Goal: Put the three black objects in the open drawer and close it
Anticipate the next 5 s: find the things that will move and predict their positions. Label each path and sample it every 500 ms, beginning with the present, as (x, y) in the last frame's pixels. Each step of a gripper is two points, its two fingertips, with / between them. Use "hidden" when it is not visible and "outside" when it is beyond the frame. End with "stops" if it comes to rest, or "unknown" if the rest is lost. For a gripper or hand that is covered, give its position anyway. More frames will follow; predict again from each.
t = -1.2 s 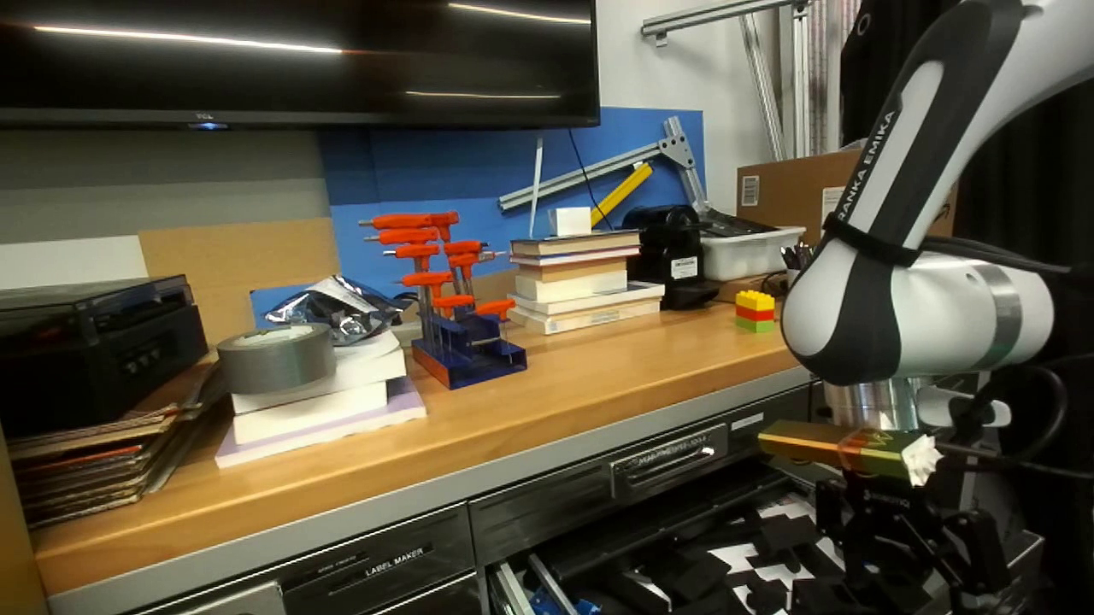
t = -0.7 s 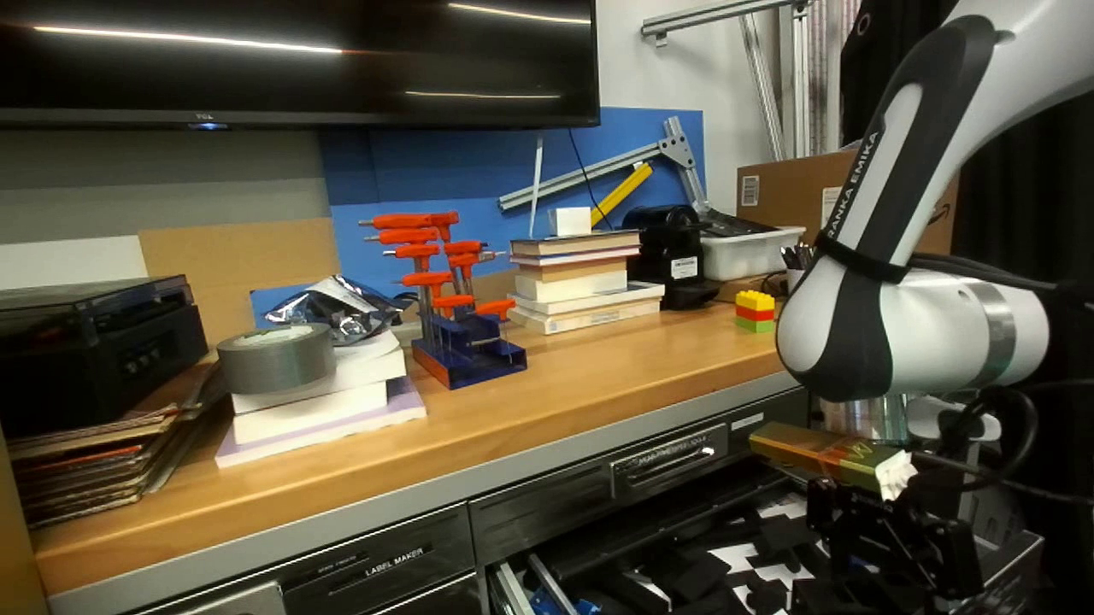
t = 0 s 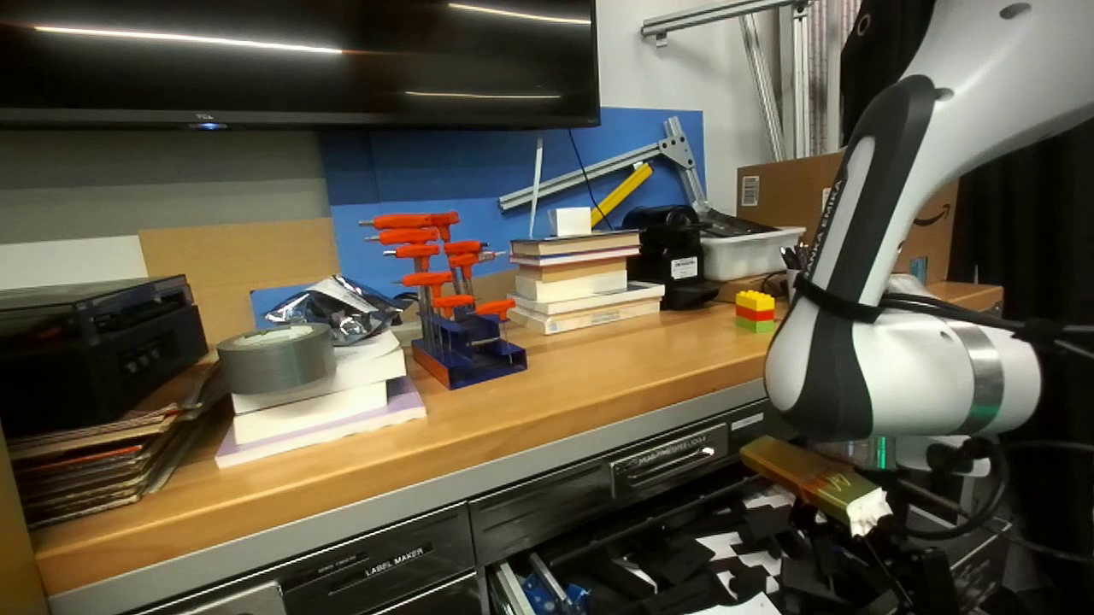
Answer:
black metal drawer: (747, 574) (720, 563) (702, 557) stops
gripper: outside/(827, 587) outside/(793, 565) (832, 587)/(774, 526) (843, 567)/(781, 512) (898, 564)/(820, 517) (913, 542)/(829, 510) (935, 526)/(843, 506) (981, 519)/(873, 521) (995, 554)/(865, 557) outside outside

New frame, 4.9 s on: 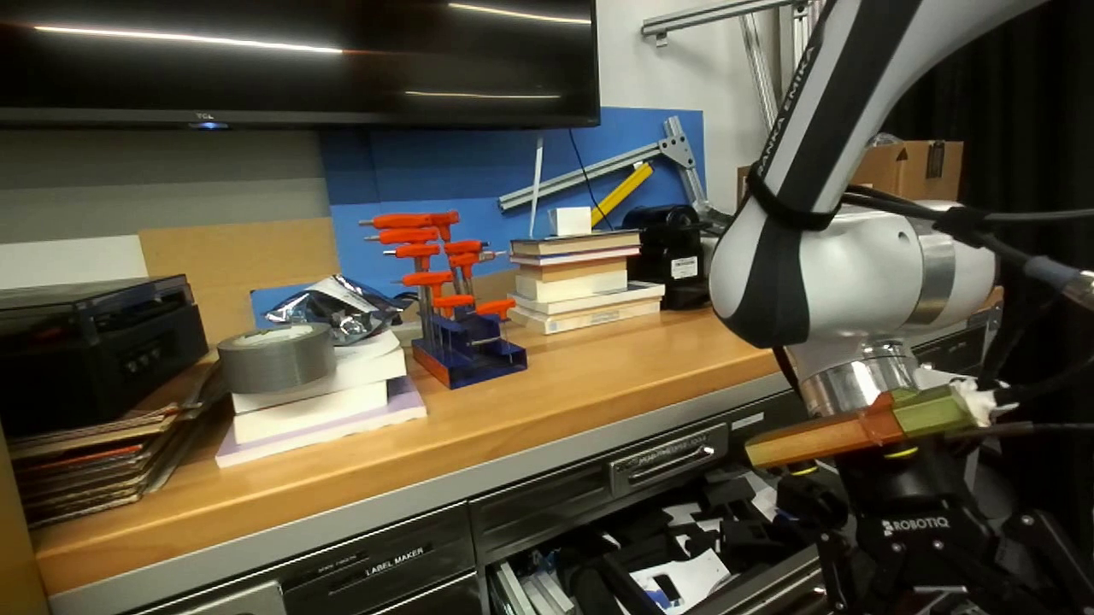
black metal drawer: (701, 555) (701, 555) (701, 555) (701, 555) (697, 553) (676, 541) (655, 528) (646, 523) stops
gripper: outside outside outside outside outside outside (802, 606)/(738, 578) (804, 594)/(736, 572) (823, 563)/(737, 555) (835, 458)/(741, 465) (812, 323)/(726, 332)

